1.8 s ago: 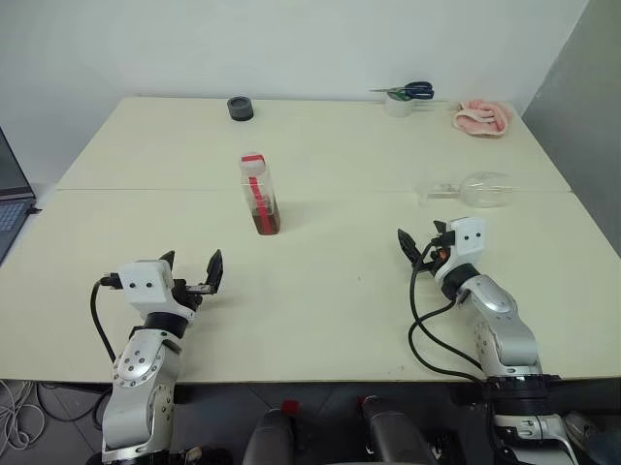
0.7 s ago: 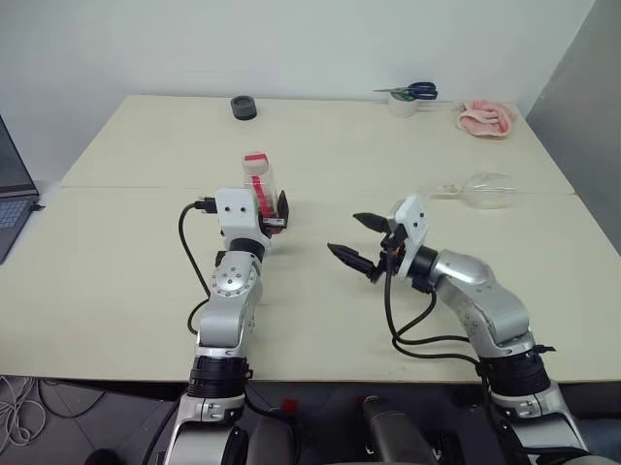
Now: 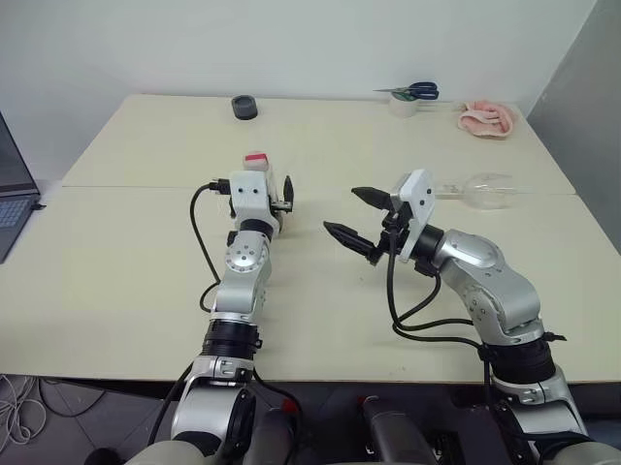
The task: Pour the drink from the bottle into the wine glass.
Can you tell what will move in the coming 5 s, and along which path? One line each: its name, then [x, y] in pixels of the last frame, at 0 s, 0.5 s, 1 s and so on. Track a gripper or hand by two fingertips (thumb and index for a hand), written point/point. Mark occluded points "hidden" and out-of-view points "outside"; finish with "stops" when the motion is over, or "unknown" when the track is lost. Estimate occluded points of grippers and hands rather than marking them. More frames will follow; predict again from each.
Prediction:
clear drink bottle with red tape: [262, 195] [279, 209] [295, 224] [305, 230] [317, 229] [320, 226] [318, 226] [318, 225] [322, 227] [327, 230] [324, 225]
white bottle cap with red stripe: [254, 162] [274, 175] [294, 188] [306, 193] [318, 192] [320, 189] [317, 189] [319, 188] [324, 192] [328, 196] [324, 192]
left gripper: [248, 175]/[288, 175] [267, 187]/[301, 193] [286, 199]/[314, 210] [297, 205]/[323, 218] [309, 202]/[337, 217] [310, 201]/[337, 217] [307, 201]/[333, 217] [308, 200]/[334, 216] [313, 201]/[341, 217] [319, 204]/[347, 220] [315, 201]/[342, 218]
right gripper: [323, 222]/[350, 189] [305, 209]/[335, 177] [288, 195]/[319, 165] [283, 193]/[307, 171] [297, 197]/[309, 177] [295, 199]/[310, 164] [293, 200]/[321, 164] [299, 194]/[324, 173] [309, 197]/[324, 179] [317, 205]/[326, 182] [307, 211]/[322, 173]

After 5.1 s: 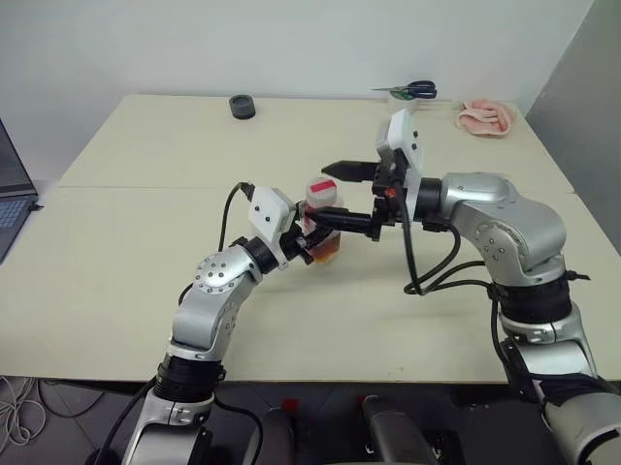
clear drink bottle with red tape: [323, 224] [319, 229] [320, 229] [330, 228] [323, 231] [319, 227] [323, 229] [329, 233] [334, 237] [325, 233] [328, 234]
white bottle cap with red stripe: [322, 190] [319, 195] [320, 194] [330, 193] [323, 198] [318, 193] [324, 195] [331, 199] [338, 205] [326, 199] [329, 199]
left gripper: [313, 200]/[340, 217] [310, 203]/[337, 220] [310, 203]/[337, 220] [322, 201]/[350, 217] [315, 206]/[342, 223] [310, 202]/[337, 219] [315, 204]/[342, 220] [323, 207]/[351, 223] [328, 211]/[357, 228] [318, 206]/[346, 222] [320, 208]/[347, 225]
right gripper: [304, 212]/[321, 171] [289, 199]/[323, 170] [298, 197]/[318, 179] [311, 203]/[319, 179] [306, 219]/[310, 186] [302, 204]/[325, 167] [310, 205]/[329, 171] [321, 210]/[330, 180] [330, 216]/[330, 191] [335, 209]/[339, 171] [317, 212]/[335, 172]

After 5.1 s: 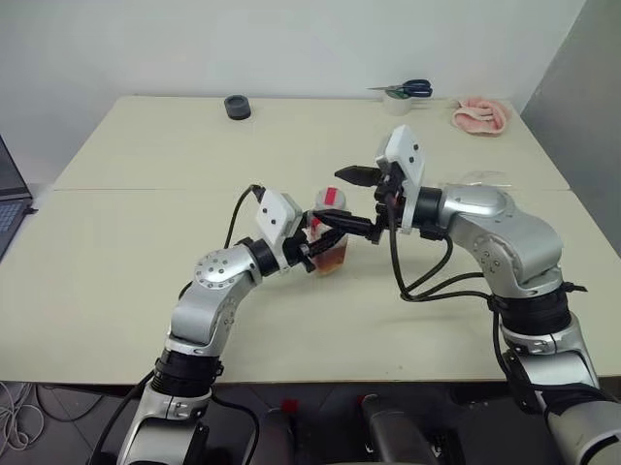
clear drink bottle with red tape: [329, 234] [334, 238] [337, 243] [339, 246] [338, 246] [338, 245] [336, 248] [337, 246] [328, 237] [278, 218] [235, 213]
white bottle cap with red stripe: [331, 200] [337, 204] [339, 209] [342, 213] [340, 212] [338, 208] [448, 197] [489, 241] [482, 247] hidden hidden
left gripper: [321, 208]/[348, 226] [327, 212]/[355, 233] [331, 216]/[358, 237] [334, 219]/[361, 241] [333, 218]/[360, 240] [333, 218]/[360, 238] [331, 220]/[357, 242] [331, 219]/[358, 240] [321, 209]/[348, 228] [266, 192]/[295, 201] [218, 189]/[249, 193]
right gripper: [312, 213]/[334, 173] [323, 218]/[343, 177] [338, 227]/[354, 183] [349, 235]/[362, 188] [337, 226]/[348, 191] [326, 216]/[336, 193] [435, 197]/[448, 187] [465, 234]/[482, 225] [409, 227]/[433, 200] [332, 241]/[351, 199] [280, 240]/[300, 199]

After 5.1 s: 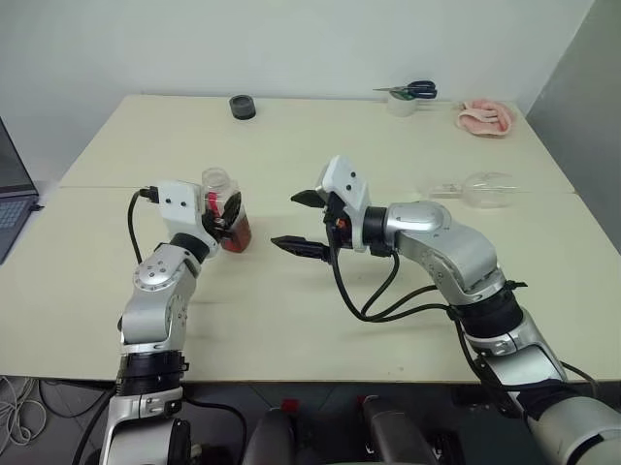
left gripper: [209, 188]/[240, 192] [233, 215]/[269, 230] [269, 248]/[302, 272] [305, 238]/[335, 269] [315, 231]/[343, 264] [311, 231]/[341, 263] [310, 229]/[340, 262] [308, 230]/[338, 263] [306, 231]/[337, 264] [305, 231]/[335, 264] [300, 231]/[331, 263]
right gripper: [270, 239]/[290, 199] [321, 219]/[343, 196] [383, 194]/[406, 193] [424, 177]/[430, 198] [444, 171]/[444, 206] [449, 169]/[443, 206] [441, 170]/[436, 203] [435, 181]/[433, 204] [437, 181]/[435, 198] [443, 172]/[439, 194] [441, 169]/[435, 203]
hand on the left: outside outside outside outside [21, 356]/[4, 358] [90, 338]/[22, 322] [115, 295]/[33, 282] [116, 288]/[30, 276] [68, 304]/[15, 295] [47, 305]/[11, 295] [109, 262]/[39, 255]

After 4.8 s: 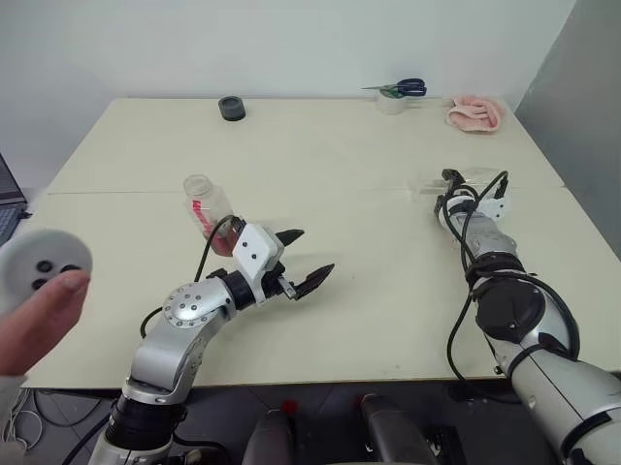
clear wine glass: [466, 188] [468, 188] [474, 200] [472, 199] [409, 125] [360, 172] [354, 198] [356, 202] [357, 203] stops
left gripper: [305, 231]/[335, 264] [292, 231]/[324, 262] [291, 229]/[323, 261] [292, 228]/[325, 260] [269, 238]/[303, 266] [249, 242]/[285, 267] [244, 241]/[281, 265] [242, 236]/[279, 261] [230, 238]/[268, 259] [211, 242]/[252, 258] [198, 230]/[241, 246]
right gripper: [444, 170]/[439, 202] [436, 169]/[431, 203] [436, 169]/[431, 203] [436, 188]/[434, 201] [379, 155]/[391, 157] [348, 195]/[359, 194] [341, 215]/[352, 212] [331, 228]/[358, 217] [346, 229]/[379, 208] [381, 223]/[403, 190] [403, 168]/[422, 121]
hand on the left: [88, 276]/[24, 266] [141, 241]/[60, 238] [108, 256]/[29, 254] [97, 280]/[21, 274] outside outside outside outside outside outside outside
hand on the right: outside [497, 213]/[486, 165] [547, 228]/[523, 190] outside outside outside outside outside outside outside outside

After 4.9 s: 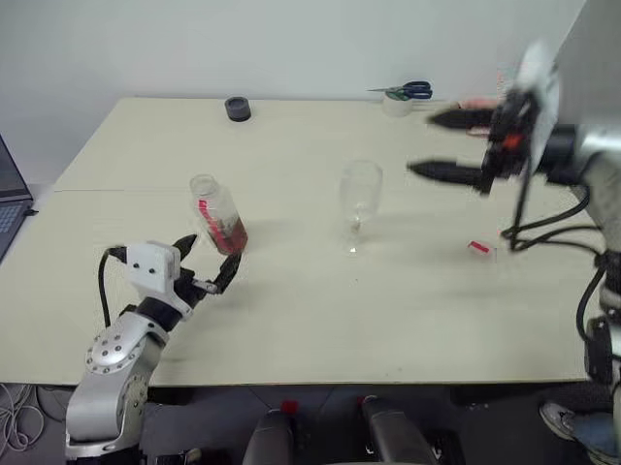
clear drink bottle with red tape: [219, 216] [221, 215] [222, 215] [224, 214] [225, 173] [294, 132] [321, 135] [338, 132] [339, 124] [338, 119] [337, 114]
white bottle cap with red stripe: [479, 249] [481, 250] [483, 250] [485, 251] [494, 256] hidden hidden [492, 254] stops
clear wine glass: [360, 204] [362, 204] [364, 204] [366, 203] [375, 203] stops
left gripper: [197, 233]/[241, 250] [200, 217]/[243, 231] [204, 201]/[245, 213] [213, 189]/[244, 196] [211, 151]/[244, 157] [291, 108]/[320, 134] [334, 114]/[341, 143] [363, 115]/[354, 145] [368, 111]/[354, 141] [369, 109]/[351, 139] [369, 107]/[351, 136]
right gripper: [407, 167]/[426, 120] [389, 175]/[404, 125] [371, 183]/[383, 131] [357, 191]/[366, 137] [388, 199]/[408, 156] [408, 225]/[442, 188] [436, 244]/[473, 207] [453, 254]/[491, 219] [452, 253]/[491, 218] [447, 255]/[485, 221] [444, 256]/[481, 222]

